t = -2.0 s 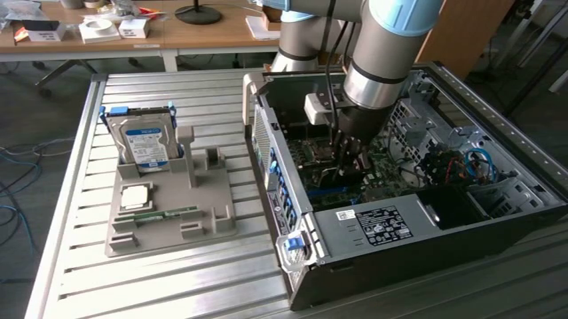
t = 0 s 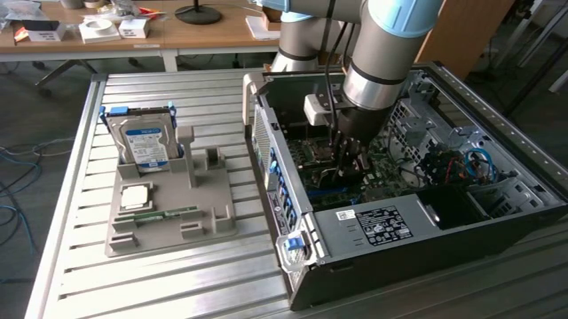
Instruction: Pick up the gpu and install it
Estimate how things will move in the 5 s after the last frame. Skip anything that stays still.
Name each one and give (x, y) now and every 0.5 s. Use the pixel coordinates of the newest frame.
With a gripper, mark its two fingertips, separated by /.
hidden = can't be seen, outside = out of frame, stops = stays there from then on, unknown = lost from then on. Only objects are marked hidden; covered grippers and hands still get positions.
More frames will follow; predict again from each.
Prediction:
gripper: (336, 172)/(339, 179) (336, 172)/(339, 179) (336, 172)/(339, 178) (335, 172)/(339, 179) (335, 173)/(338, 180) (335, 173)/(338, 180) (335, 172)/(339, 180) (335, 170)/(339, 181) (336, 167)/(340, 178) (337, 164)/(342, 174) (338, 160)/(343, 171)

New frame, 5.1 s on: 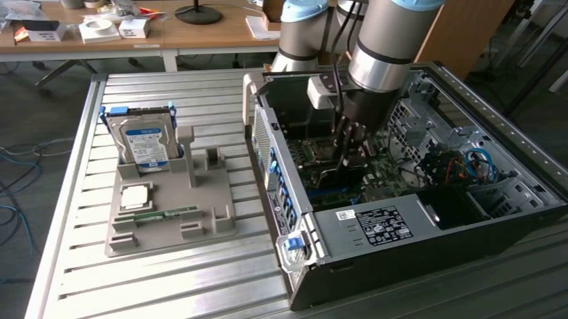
gripper: (338, 160)/(343, 170) (339, 157)/(344, 167) (340, 154)/(345, 164) (341, 151)/(346, 162) (342, 149)/(347, 160) (342, 148)/(348, 158) (343, 146)/(348, 157) (343, 144)/(349, 155) (344, 143)/(349, 153) stops

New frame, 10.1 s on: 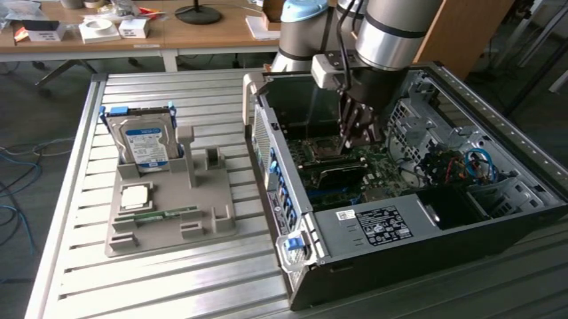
gripper: (345, 152)/(345, 152) (344, 154)/(344, 154) (344, 154)/(344, 154) (341, 154)/(341, 154) (333, 157)/(333, 157) (332, 158)/(333, 159) (331, 162)/(332, 162) stops

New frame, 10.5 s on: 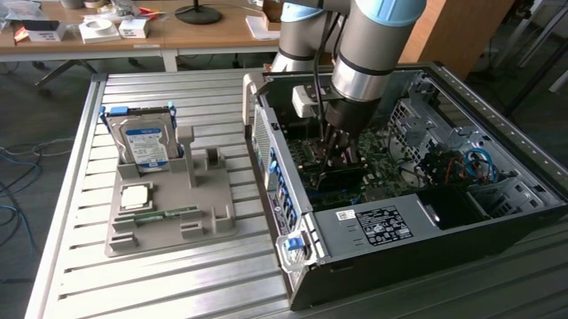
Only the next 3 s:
gripper: (328, 169)/(328, 170) (329, 166)/(329, 166) (331, 160)/(331, 161) (333, 153)/(333, 154) (335, 146)/(335, 146) (337, 140)/(337, 141) (338, 137)/(338, 138)

